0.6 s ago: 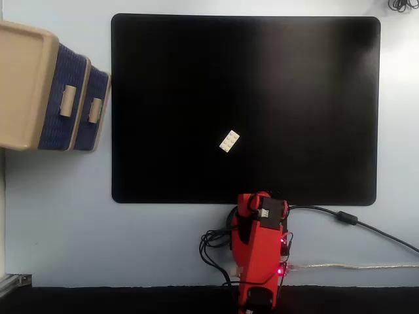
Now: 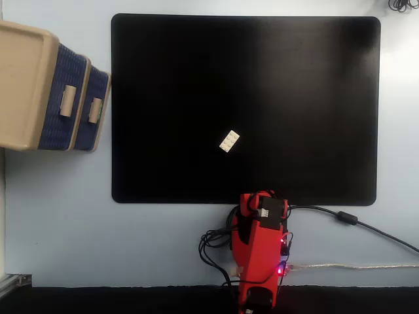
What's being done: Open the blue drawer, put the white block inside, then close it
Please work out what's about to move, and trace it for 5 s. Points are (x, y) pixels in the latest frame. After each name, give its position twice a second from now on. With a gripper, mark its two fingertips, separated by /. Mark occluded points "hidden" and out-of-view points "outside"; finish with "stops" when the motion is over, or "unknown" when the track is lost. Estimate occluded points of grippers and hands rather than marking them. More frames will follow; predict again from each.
white block: (229, 141) (229, 141) (229, 141) (229, 141) (229, 141) (229, 141) (229, 141) (229, 141) hidden hidden (228, 113)
blue drawer with beige handle: (90, 109) (90, 109) (90, 109) (90, 109) (90, 109) (96, 110) (102, 111) (105, 111) stops
red robot gripper: (254, 204)/(260, 205) (186, 168)/(198, 169) (118, 133)/(136, 133) (92, 114)/(108, 113) (89, 105)/(102, 105) (138, 119)/(153, 121) (187, 133)/(204, 137) (217, 140)/(235, 146) (219, 135)/(237, 143) (223, 126)/(234, 134) (222, 109)/(234, 118)

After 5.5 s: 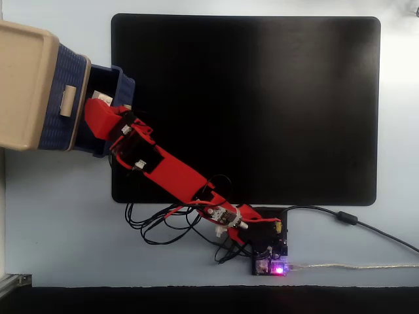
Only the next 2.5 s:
white block: (100, 102) (101, 111) hidden hidden hidden hidden
blue drawer with beige handle: (105, 111) (105, 111) (98, 110) (90, 109) stops
red robot gripper: (92, 101)/(108, 106) (104, 105)/(122, 114) (97, 108)/(109, 114) (90, 111)/(97, 114) (181, 90)/(206, 101) (239, 184)/(248, 186)

